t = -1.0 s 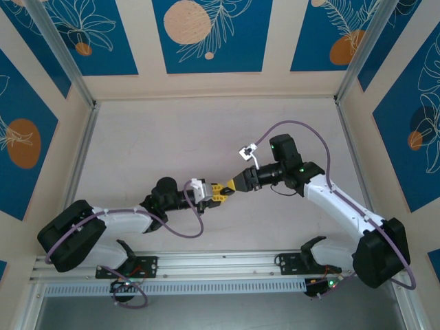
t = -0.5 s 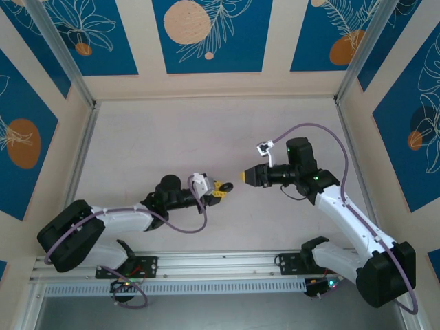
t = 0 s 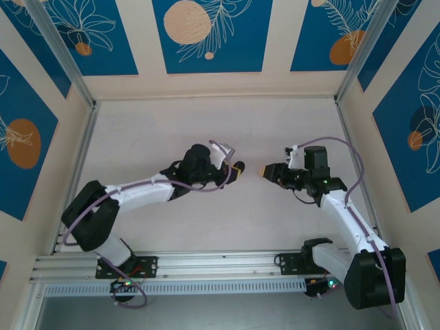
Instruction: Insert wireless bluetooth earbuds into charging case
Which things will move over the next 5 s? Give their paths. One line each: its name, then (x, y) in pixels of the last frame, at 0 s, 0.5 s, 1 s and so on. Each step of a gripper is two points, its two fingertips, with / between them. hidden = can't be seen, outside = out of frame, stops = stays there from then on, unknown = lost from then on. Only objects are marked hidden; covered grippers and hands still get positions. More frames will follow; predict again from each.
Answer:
black round earbud charging case: (239, 167) (250, 171) (251, 175) (247, 171) stops
robot's left gripper: (238, 169)/(240, 171) (252, 174)/(254, 174) (253, 176)/(255, 176) (249, 171)/(251, 171) (244, 173)/(250, 171) (225, 158)/(235, 157) (146, 152)/(173, 153) (117, 174)/(144, 172) (130, 164)/(154, 164) (127, 159)/(152, 159) (125, 156)/(149, 155)
robot's right gripper: (265, 171)/(270, 174) (272, 174)/(277, 177) (272, 176)/(278, 180) (273, 176)/(278, 180) (273, 177)/(279, 180) (274, 175)/(283, 181) (286, 160)/(305, 169) (295, 158)/(315, 165) (290, 152)/(311, 155) (280, 152)/(301, 152) (280, 151)/(301, 152)

